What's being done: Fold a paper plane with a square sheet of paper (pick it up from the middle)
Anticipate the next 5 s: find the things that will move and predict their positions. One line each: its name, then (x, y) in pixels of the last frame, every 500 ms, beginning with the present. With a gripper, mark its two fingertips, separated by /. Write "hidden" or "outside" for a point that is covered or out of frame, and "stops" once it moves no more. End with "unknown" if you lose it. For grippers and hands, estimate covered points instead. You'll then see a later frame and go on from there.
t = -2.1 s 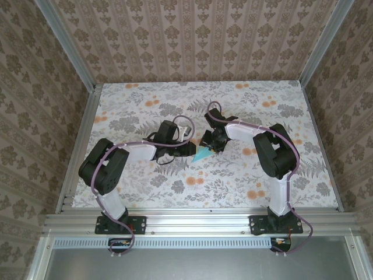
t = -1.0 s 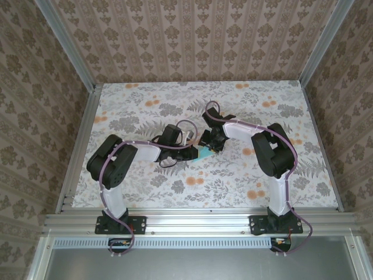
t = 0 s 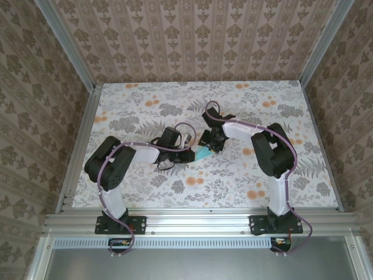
robot's left gripper: (194, 159)/(195, 159) (195, 156)/(195, 156) (198, 153)/(198, 153) (198, 153)/(198, 153) (198, 153)/(198, 153) (198, 153)/(198, 153) (199, 153)/(199, 153) (197, 149)/(199, 148) (195, 147)/(198, 146) (197, 149)/(200, 148) (202, 148)/(203, 147)
robot's right gripper: (204, 148)/(212, 152) (204, 148)/(212, 152) (204, 148)/(212, 152) (204, 148)/(212, 152) (202, 145)/(211, 149) (206, 143)/(214, 145) (204, 139)/(213, 141) (207, 141)/(214, 142) stops

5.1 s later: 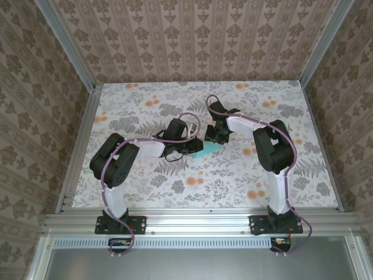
robot's right gripper: (209, 141)/(215, 143) (208, 140)/(216, 143) (207, 139)/(216, 142) (206, 139)/(216, 142) (210, 141)/(218, 143) (212, 142)/(218, 143) (213, 141)/(218, 143) (212, 141)/(218, 142) (212, 138)/(220, 141) (216, 141)/(224, 144) (214, 146)/(221, 148)

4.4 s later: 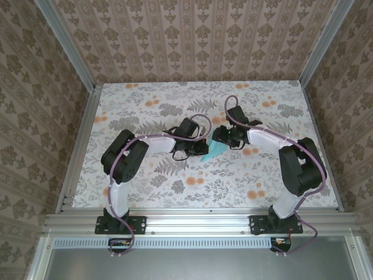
robot's right gripper: (215, 138)/(223, 141) (214, 145)/(221, 148) (213, 144)/(221, 147) (212, 144)/(222, 147) (213, 144)/(222, 148) (214, 145)/(223, 149) (214, 145)/(223, 149) (214, 145)/(223, 149) (214, 145)/(223, 149) (213, 142)/(222, 147) (211, 137)/(213, 137)

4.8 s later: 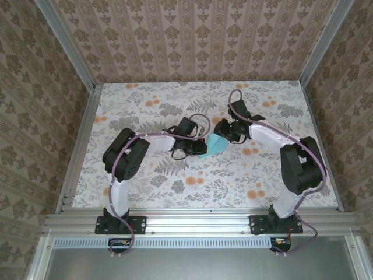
robot's right gripper: (216, 133)/(221, 136) (209, 144)/(209, 145) (209, 146)/(209, 146) (214, 142)/(214, 142) (223, 135)/(223, 135) (232, 128)/(232, 128) (225, 130)/(225, 130) (211, 145)/(211, 145) stops

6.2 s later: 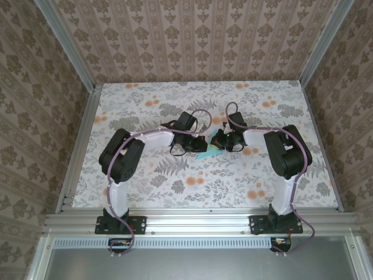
turquoise paper plane: (214, 144) (214, 144) (215, 144) (215, 144) (216, 145) (215, 145) (209, 134) (203, 129) (198, 125) (193, 121) (185, 126)
robot's left gripper: (206, 150)/(206, 150) (203, 154)/(203, 154) (193, 163)/(193, 163) (188, 147)/(194, 147) (190, 141)/(200, 142) (182, 139)/(198, 140) (163, 137)/(181, 134) (179, 128)/(188, 122) (187, 123)/(190, 118) (188, 122)/(189, 120) (186, 126)/(186, 126)
robot's right gripper: (212, 145)/(212, 145) (212, 145)/(212, 145) (212, 145)/(212, 145) (217, 128)/(224, 134) (218, 137)/(225, 142) (214, 140)/(216, 141) (207, 130)/(207, 130) (196, 119)/(196, 119) (193, 116)/(193, 117) (193, 119)/(193, 119) (195, 118)/(196, 122)

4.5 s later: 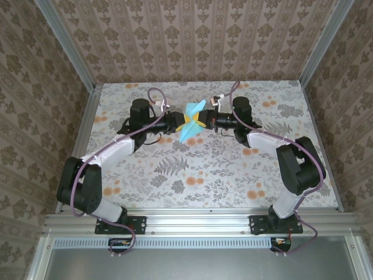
turquoise paper plane: (193, 121) (185, 126) (177, 130) (183, 140) (189, 144) stops
robot's left gripper: (188, 122)/(189, 120) (186, 126)/(186, 126) (172, 132)/(173, 132) (182, 138)/(183, 139) (190, 145)/(196, 148) (187, 136)/(197, 136) (154, 142)/(167, 136) (155, 146)/(167, 139) (162, 146)/(173, 140) (179, 150)/(185, 147) (183, 152)/(186, 151)
robot's right gripper: (193, 118)/(193, 119) (194, 118)/(196, 122) (219, 121)/(229, 127) (233, 127)/(244, 134) (236, 129)/(248, 136) (226, 128)/(237, 134) (184, 139)/(191, 139) (187, 148)/(192, 149) (191, 150)/(195, 150) stops

